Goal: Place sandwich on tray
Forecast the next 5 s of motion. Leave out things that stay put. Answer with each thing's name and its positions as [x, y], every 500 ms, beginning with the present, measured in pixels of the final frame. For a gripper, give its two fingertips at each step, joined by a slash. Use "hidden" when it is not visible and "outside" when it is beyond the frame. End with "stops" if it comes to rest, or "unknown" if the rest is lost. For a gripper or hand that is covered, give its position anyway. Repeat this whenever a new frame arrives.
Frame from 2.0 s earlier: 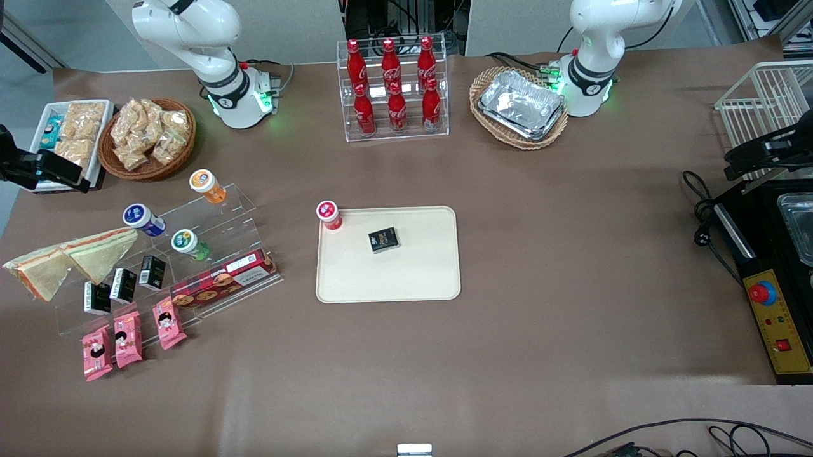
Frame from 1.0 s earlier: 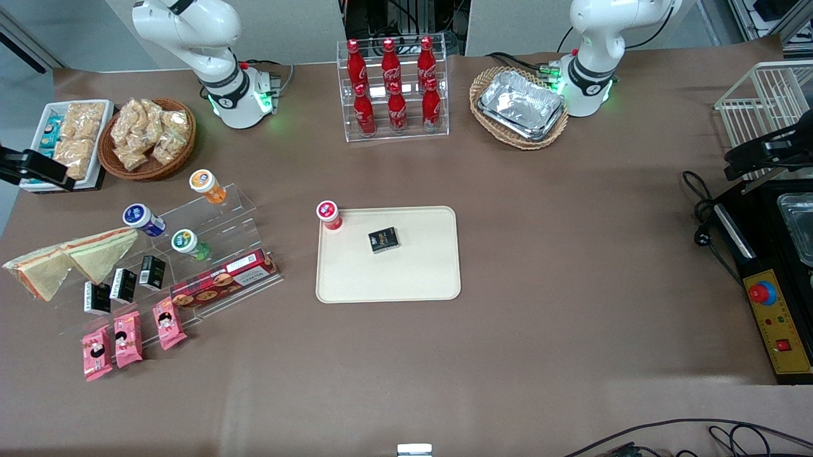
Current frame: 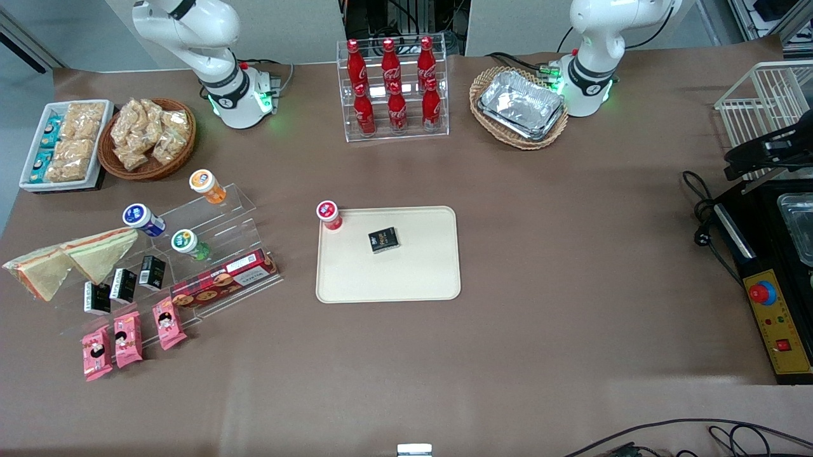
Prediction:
wrapped triangular sandwich: [43, 270] [43, 270] [43, 270] [43, 270] [44, 270] [44, 269] [44, 267] [27, 257] [24, 257] [60, 270] [95, 275]
left gripper: outside outside outside [46, 272]/[39, 279] [49, 272]/[42, 279] [44, 269]/[39, 276] [38, 266]/[33, 273] [14, 257]/[10, 263] [6, 256]/[1, 262] [45, 267]/[38, 274] [84, 270]/[78, 279]

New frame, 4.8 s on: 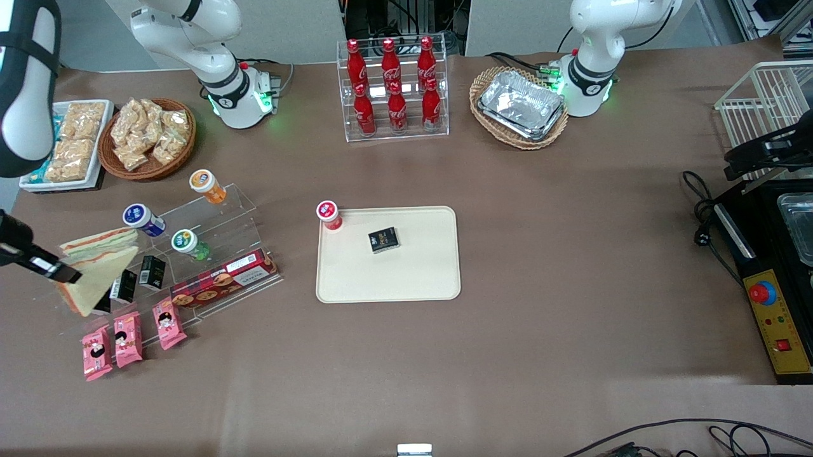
wrapped triangular sandwich: [94, 277] [101, 273] [143, 282] [239, 285] [325, 279] [356, 283] [370, 288] [379, 287] stops
left gripper: [81, 275]/[74, 283] [92, 262]/[89, 273] [143, 264]/[132, 279] [238, 273]/[230, 288] [323, 272]/[320, 284] [355, 277]/[354, 290] [370, 281]/[370, 295] [379, 280]/[380, 293] [381, 277]/[382, 292] [371, 276]/[372, 295] [277, 270]/[273, 289]

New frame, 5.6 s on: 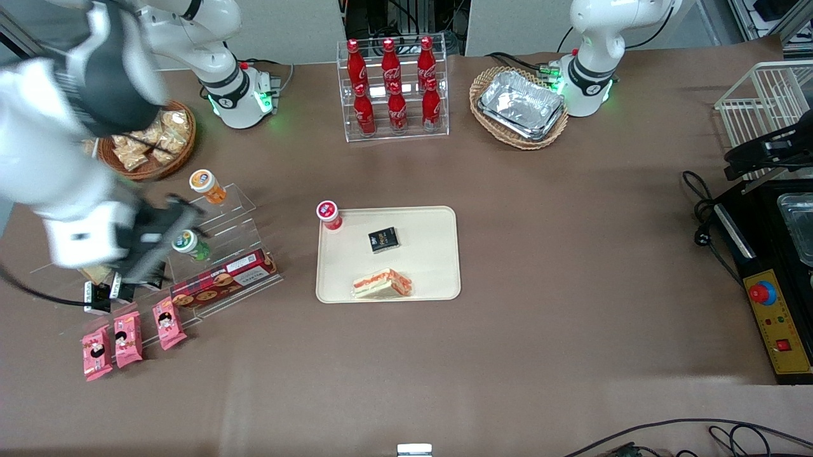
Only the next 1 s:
left gripper: [165, 263]/[155, 281] [82, 230]/[75, 242] [27, 208]/[23, 216]

